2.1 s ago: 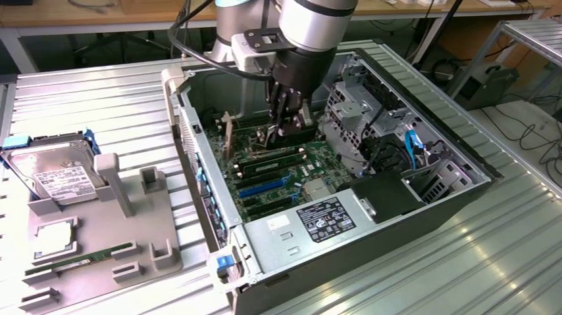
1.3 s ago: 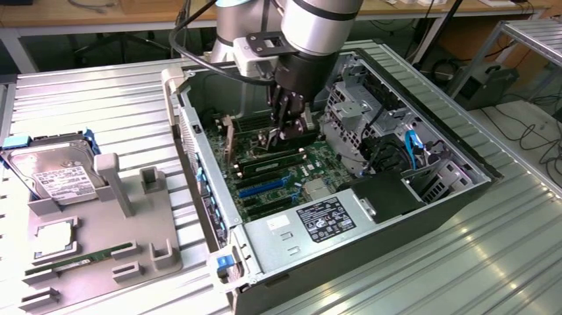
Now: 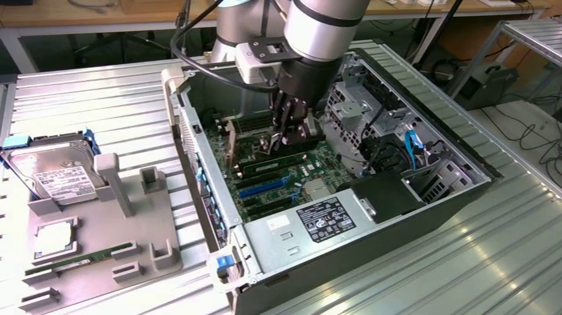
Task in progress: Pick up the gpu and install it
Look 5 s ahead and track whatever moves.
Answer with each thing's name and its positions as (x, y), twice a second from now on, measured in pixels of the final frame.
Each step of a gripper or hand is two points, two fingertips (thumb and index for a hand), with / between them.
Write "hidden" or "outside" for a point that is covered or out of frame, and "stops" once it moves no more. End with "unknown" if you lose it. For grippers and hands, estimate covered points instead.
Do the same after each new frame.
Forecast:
graphics card with metal bracket: (276, 144) (277, 150) (278, 155) (279, 160) (279, 162) (279, 162) (279, 163) (279, 163) (278, 164) (275, 164) (272, 164)
gripper: (278, 139)/(282, 147) (279, 141)/(283, 149) (282, 151)/(286, 159) (282, 158)/(286, 166) (282, 159)/(286, 167) (282, 160)/(286, 168) (282, 160)/(286, 169) (282, 161)/(286, 169) (281, 161)/(285, 169) (278, 162)/(282, 171) (276, 161)/(279, 169)

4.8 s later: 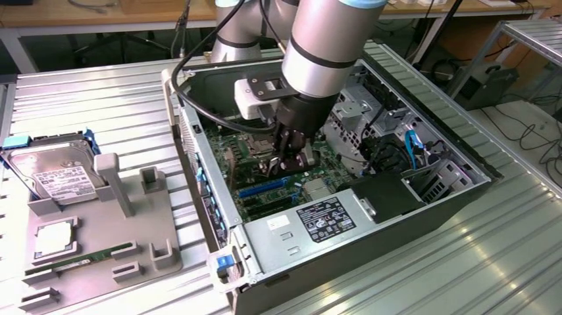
graphics card with metal bracket: (273, 164) (271, 162) (269, 162) (268, 163) (267, 165) (266, 166) (265, 168) (264, 169) stops
gripper: (277, 162)/(281, 170) (274, 159)/(278, 167) (273, 158)/(277, 166) (272, 158)/(276, 166) (271, 161)/(275, 168) (269, 163)/(273, 170) (268, 165)/(272, 172) (266, 166)/(270, 174) stops

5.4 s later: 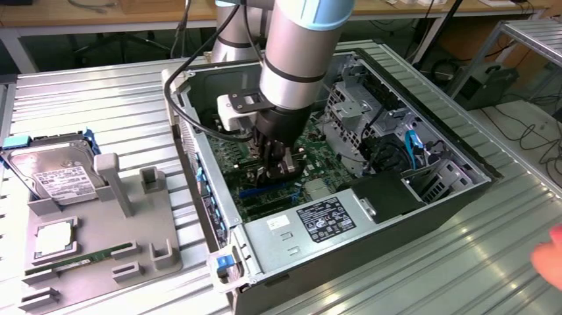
human hand: (537, 255)/(554, 231) (540, 257)/(556, 234) (544, 259)/(560, 240) (547, 259)/(561, 245) (547, 261)/(560, 243) (546, 262)/(560, 242) (546, 264)/(559, 240) (546, 266)/(559, 242) (547, 267)/(559, 243) (548, 263)/(560, 237) (550, 249)/(561, 234)

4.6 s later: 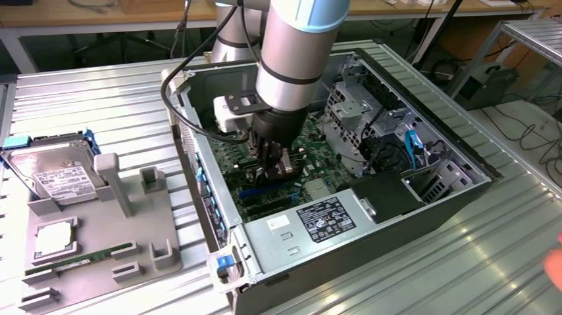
human hand: (548, 262)/(560, 236) (548, 245)/(561, 230) (542, 232)/(560, 210) (536, 230)/(558, 177) (535, 231)/(558, 164) (536, 232)/(559, 166) (537, 234)/(559, 167) (537, 234)/(560, 168) (540, 237)/(560, 176) (546, 242)/(561, 196) (551, 247)/(561, 217)

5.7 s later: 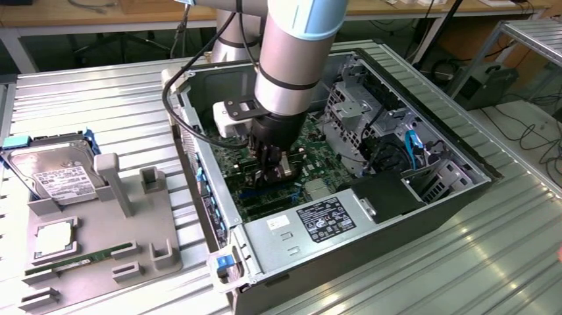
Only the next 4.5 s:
gripper: (260, 175)/(264, 183) (260, 176)/(264, 183) (259, 173)/(265, 185) (259, 172)/(265, 186) (260, 168)/(266, 182) (259, 161)/(266, 175) (264, 162)/(267, 167) (275, 161)/(275, 162) (280, 160)/(280, 160) (280, 160)/(280, 160)

